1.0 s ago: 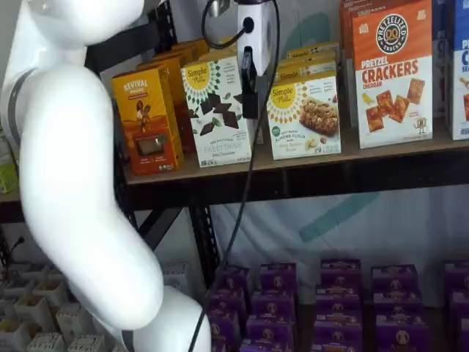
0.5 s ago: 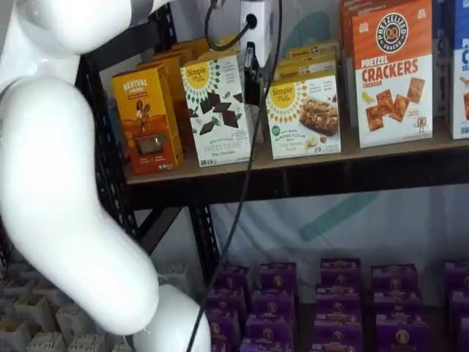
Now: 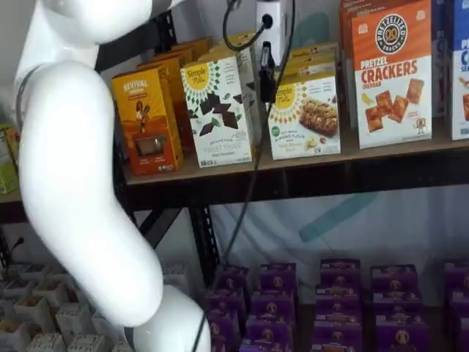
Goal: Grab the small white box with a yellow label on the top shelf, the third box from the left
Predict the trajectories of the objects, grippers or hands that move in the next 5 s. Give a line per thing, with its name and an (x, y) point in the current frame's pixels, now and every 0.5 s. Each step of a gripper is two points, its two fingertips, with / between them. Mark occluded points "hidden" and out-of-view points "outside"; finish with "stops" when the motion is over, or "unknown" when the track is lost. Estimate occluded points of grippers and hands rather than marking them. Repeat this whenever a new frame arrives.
white and yellow almond flour bar box: (303, 117) (303, 117) (303, 117) (303, 117) (303, 117) (303, 117) (302, 117) (297, 118) (293, 118) (283, 128) (277, 134)
gripper: (269, 100)/(277, 71) (283, 101)/(289, 75) (285, 109)/(291, 85) (285, 114)/(291, 94) (285, 117)/(290, 97) (286, 116)/(290, 100) (287, 115)/(290, 103) (287, 114)/(289, 106) (279, 114)/(281, 106) (266, 124)/(269, 115) (259, 131)/(262, 122)

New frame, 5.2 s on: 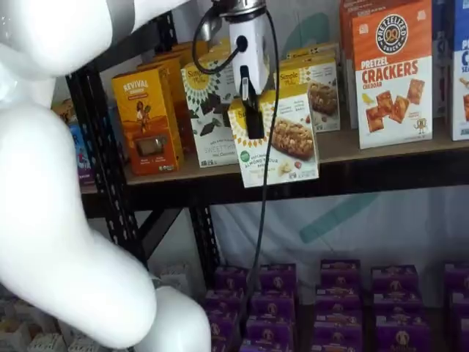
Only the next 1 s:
white and yellow almond flour bar box: (274, 136) (269, 144) (266, 154)
gripper: (256, 134)/(260, 125) (251, 141)/(255, 132) (248, 150)/(252, 141)

